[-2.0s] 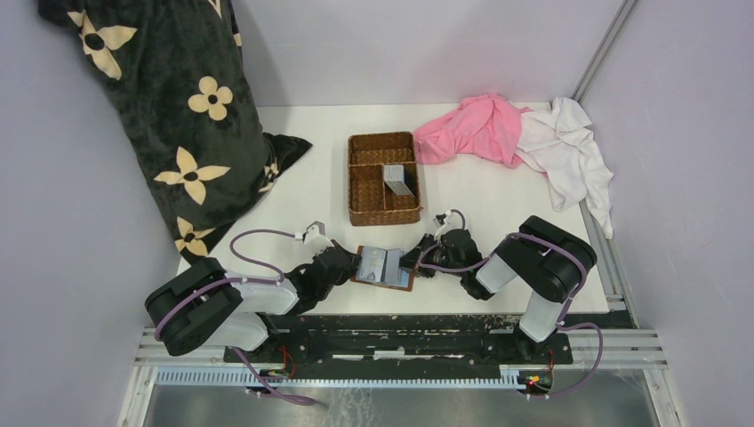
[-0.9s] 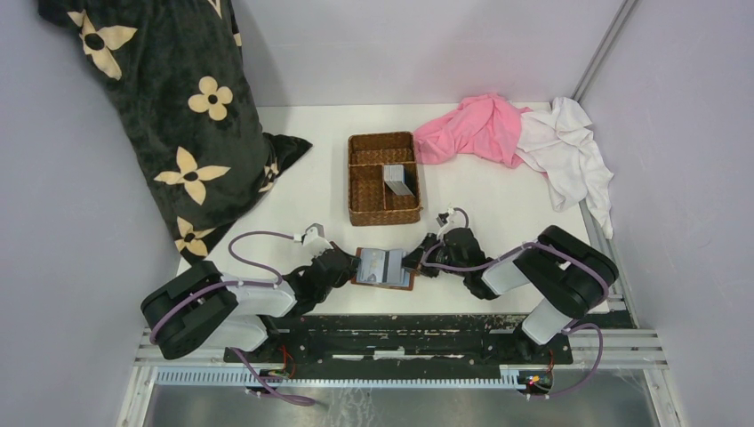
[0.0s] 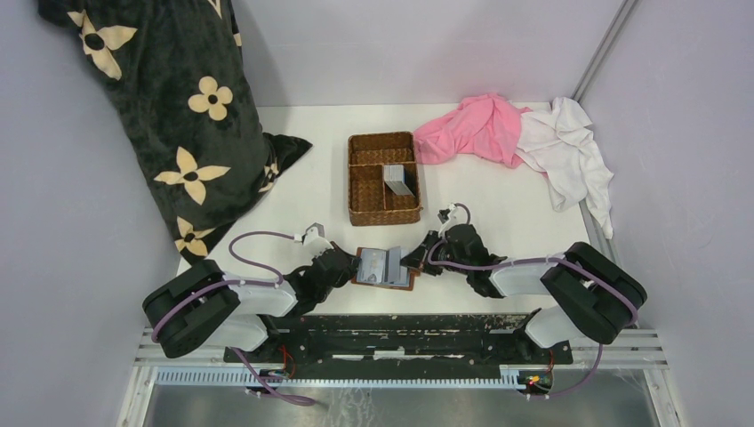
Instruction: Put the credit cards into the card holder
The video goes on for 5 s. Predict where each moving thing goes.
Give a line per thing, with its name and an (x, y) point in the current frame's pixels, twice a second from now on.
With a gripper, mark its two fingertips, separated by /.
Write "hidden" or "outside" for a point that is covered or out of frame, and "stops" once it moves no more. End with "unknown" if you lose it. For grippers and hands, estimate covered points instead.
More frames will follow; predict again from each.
robot's right gripper: (400, 262)/(400, 262) (389, 260)/(389, 260) (391, 261)/(391, 261) (392, 261)/(392, 261) (395, 260)/(395, 260) (394, 260)/(394, 260) (393, 261)/(393, 261) (392, 262)/(392, 262) (390, 263)/(390, 263) (386, 263)/(390, 265) (379, 262)/(387, 264)

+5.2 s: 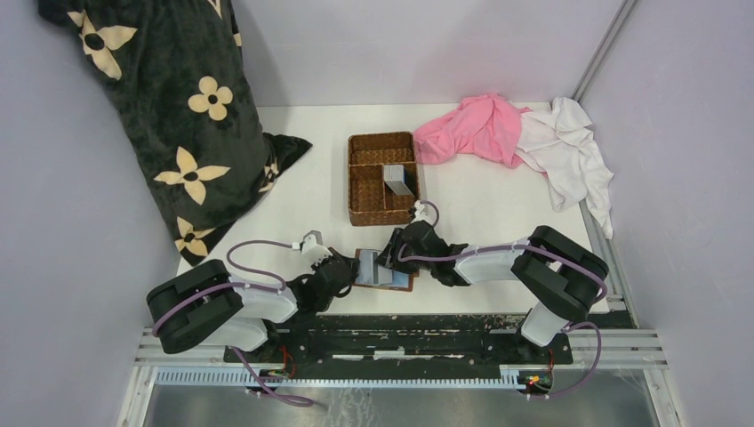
brown leather card holder: (384, 270) (380, 270) (377, 270) (382, 273) (384, 277) (384, 279) (384, 280) (379, 283) (371, 283) (368, 282) (384, 273)
grey credit card with black stripe: (382, 269) (377, 271) (373, 272) (374, 275) (375, 279) (375, 280) (374, 281) (369, 284) (362, 285) (357, 283) (374, 275)
robot's left gripper: (357, 263)/(357, 263) (355, 272)/(355, 272) (354, 273)/(354, 273) (356, 271)/(356, 271) (358, 273)/(358, 273) (357, 276)/(357, 276) (356, 277)/(356, 277) (352, 280)/(353, 280) (340, 281)/(346, 277) stops
robot's right gripper: (376, 262)/(385, 264) (371, 261)/(382, 263) (365, 262)/(379, 262) (364, 270)/(382, 266) (364, 278)/(387, 272) (363, 280)/(384, 273) (363, 280)/(383, 274) (359, 280)/(383, 272) (360, 258)/(386, 249) (378, 225)/(404, 219) (380, 224)/(406, 217)

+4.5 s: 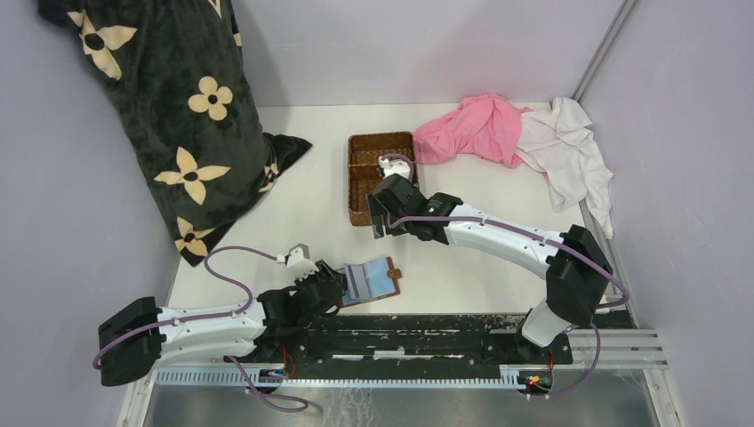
brown leather card holder: (368, 282) (385, 273) (403, 264) stops
grey credit card with black stripe: (357, 283) (375, 274) (393, 265) stops
robot's left gripper: (336, 280)/(345, 275) (337, 277)/(342, 274) (376, 261)/(377, 260) (374, 264)/(379, 262) (373, 263)/(377, 262) (373, 259)/(376, 257) (373, 257)/(379, 255) (351, 266)/(360, 262) (364, 267)/(369, 265) (379, 268)/(384, 264) (374, 270)/(380, 267)
robot's right gripper: (377, 225)/(404, 219) (381, 224)/(407, 217) (392, 232)/(417, 225) (413, 250)/(441, 243) (421, 267)/(447, 264) (410, 255)/(430, 258) (421, 264)/(424, 265) (425, 264)/(426, 264) (426, 263)/(426, 263) (428, 262)/(429, 263) (423, 269)/(423, 269)

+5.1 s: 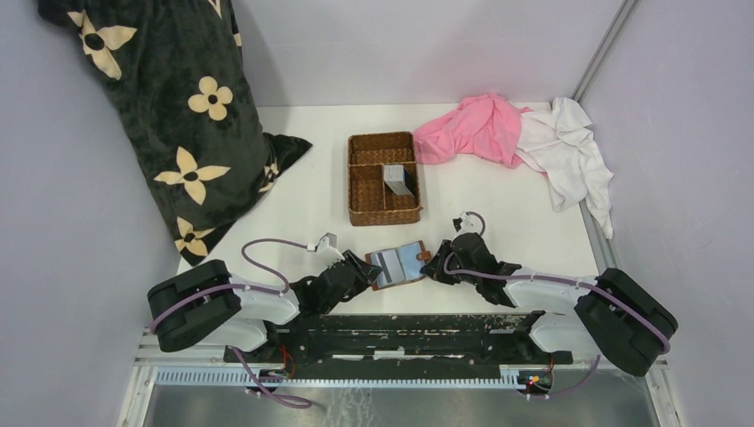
robot's left gripper: (374, 271)/(380, 267) (358, 277)/(366, 272) (370, 273)/(379, 268) (367, 273)/(376, 268) (371, 263)/(381, 259) (383, 260)/(393, 256) (391, 263)/(401, 260) (392, 263)/(403, 259) (393, 262)/(403, 258) (393, 262)/(404, 258) (403, 259)/(414, 257)
robot's right gripper: (422, 271)/(422, 271) (421, 272)/(421, 272) (422, 272)/(423, 272) (419, 273)/(419, 274) (416, 273)/(417, 273) (412, 276)/(413, 276) (405, 274)/(418, 274) (412, 269)/(427, 267) (416, 264)/(431, 260) (418, 255)/(431, 252) (420, 249)/(432, 247)

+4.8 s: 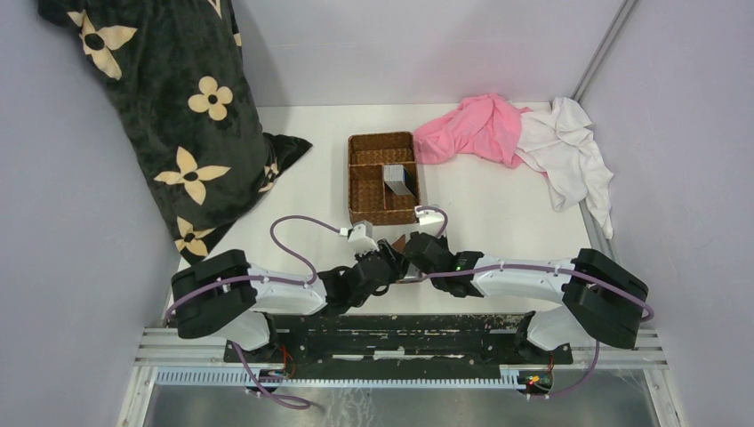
robot's left gripper: (399, 260)/(409, 257) (405, 260)/(416, 258) (402, 262)/(413, 259) (402, 263)/(413, 260) (404, 263)/(415, 260) (405, 263)/(416, 260) (400, 266)/(411, 263) (399, 267)/(410, 264) (394, 269)/(405, 266) (391, 270)/(401, 268) (388, 271)/(398, 268)
robot's right gripper: (420, 251)/(431, 248) (421, 250)/(433, 248) (416, 256)/(434, 252) (417, 258)/(431, 255) (420, 257)/(433, 254) (419, 259)/(436, 255) (414, 266)/(431, 261) (413, 268)/(431, 263) (408, 270)/(427, 264) (403, 271)/(423, 266) (400, 272)/(419, 267)

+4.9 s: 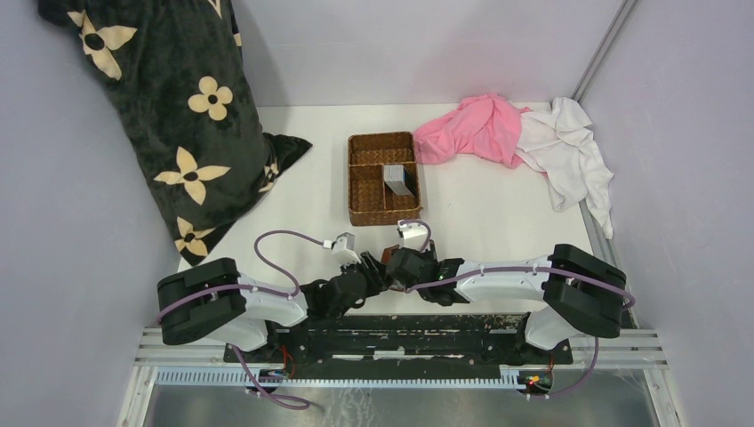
robot's right gripper: (400, 272)/(419, 267) (398, 274)/(417, 268) (396, 276)/(416, 270) (396, 278)/(416, 271) (396, 280)/(416, 272) (403, 277)/(422, 271) (406, 273)/(424, 269) (410, 274)/(429, 269) (412, 271)/(431, 267) (419, 270)/(438, 267) (426, 268)/(445, 266)

